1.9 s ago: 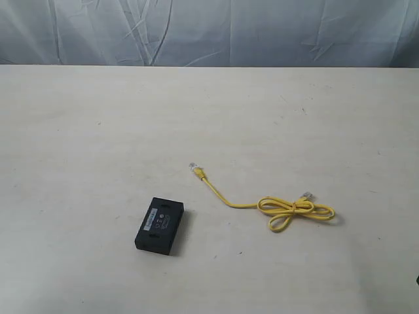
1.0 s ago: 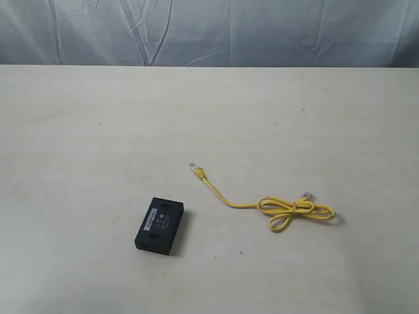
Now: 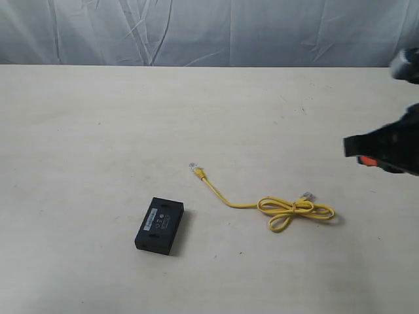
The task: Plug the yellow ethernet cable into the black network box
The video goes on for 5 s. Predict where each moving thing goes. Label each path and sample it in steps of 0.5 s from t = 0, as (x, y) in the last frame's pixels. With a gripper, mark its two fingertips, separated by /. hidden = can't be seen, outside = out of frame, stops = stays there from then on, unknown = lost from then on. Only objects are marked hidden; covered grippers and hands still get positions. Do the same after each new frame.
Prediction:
yellow ethernet cable: (275, 204) (275, 204) (275, 204) (277, 204) (285, 201) (299, 202) (299, 205) (283, 217) (276, 243) (274, 239) (271, 235)
robot's left gripper: outside outside outside outside outside outside outside (101, 187)/(101, 187) (127, 199)/(127, 199) (139, 210)/(139, 210) (144, 211)/(145, 211)
robot's right gripper: (363, 159)/(363, 159) (223, 165)/(224, 164) (207, 184)/(220, 175) (205, 196)/(216, 188) (216, 183)/(218, 182) (238, 187)/(240, 186) (238, 192)/(239, 191) (222, 223)/(223, 221) (206, 262)/(207, 260) (211, 258)/(212, 255) (204, 249)/(205, 247)

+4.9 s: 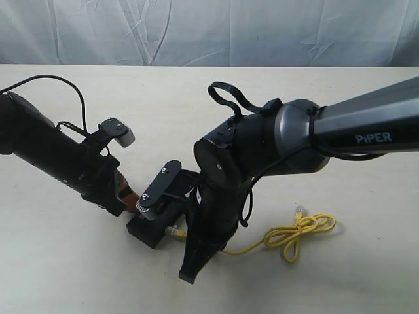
yellow ethernet cable: (270, 237) (272, 228) (271, 227) stops
robot's left gripper: (144, 211)/(144, 211) (145, 211)/(145, 212) (147, 212)/(147, 212) (145, 214)/(145, 214) (144, 212)/(144, 213) (117, 178)/(118, 178) outside outside stops
robot's right gripper: (204, 250)/(205, 248) (208, 240)/(209, 238) (205, 237)/(206, 235) (209, 240)/(210, 238) (202, 235)/(203, 233) (198, 220)/(215, 203) (317, 118)/(318, 118) outside outside outside outside

